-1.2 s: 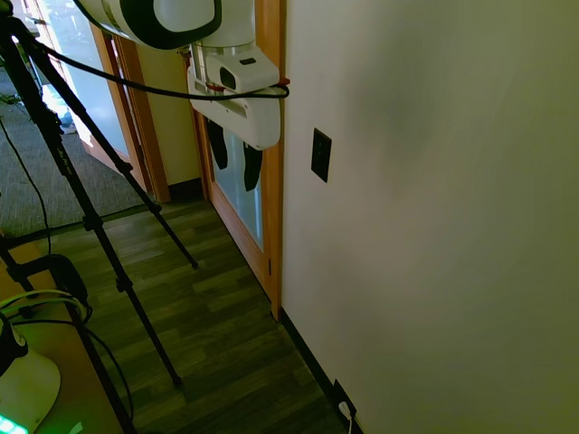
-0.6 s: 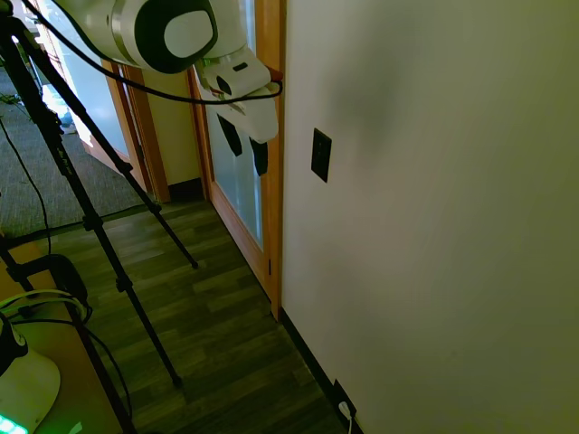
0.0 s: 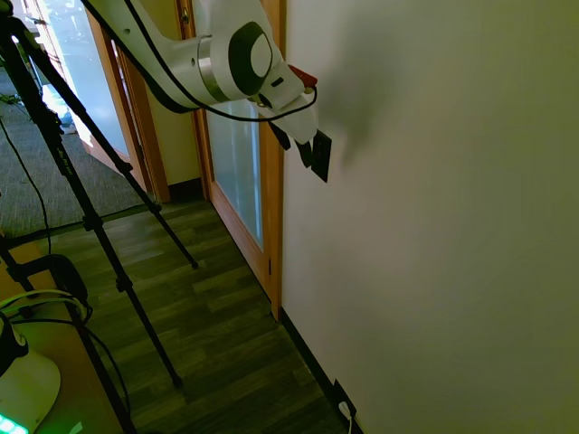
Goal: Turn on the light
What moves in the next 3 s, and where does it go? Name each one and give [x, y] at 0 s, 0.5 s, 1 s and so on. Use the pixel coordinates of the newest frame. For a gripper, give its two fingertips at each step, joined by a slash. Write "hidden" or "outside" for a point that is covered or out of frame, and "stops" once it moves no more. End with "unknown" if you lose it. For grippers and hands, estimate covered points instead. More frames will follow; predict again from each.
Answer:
robot gripper: [287, 150]/[308, 167] [292, 154]/[312, 170] [298, 157]/[317, 173] [303, 161]/[321, 176] [310, 164]/[322, 174] [315, 165]/[321, 169] [318, 155]/[321, 158]

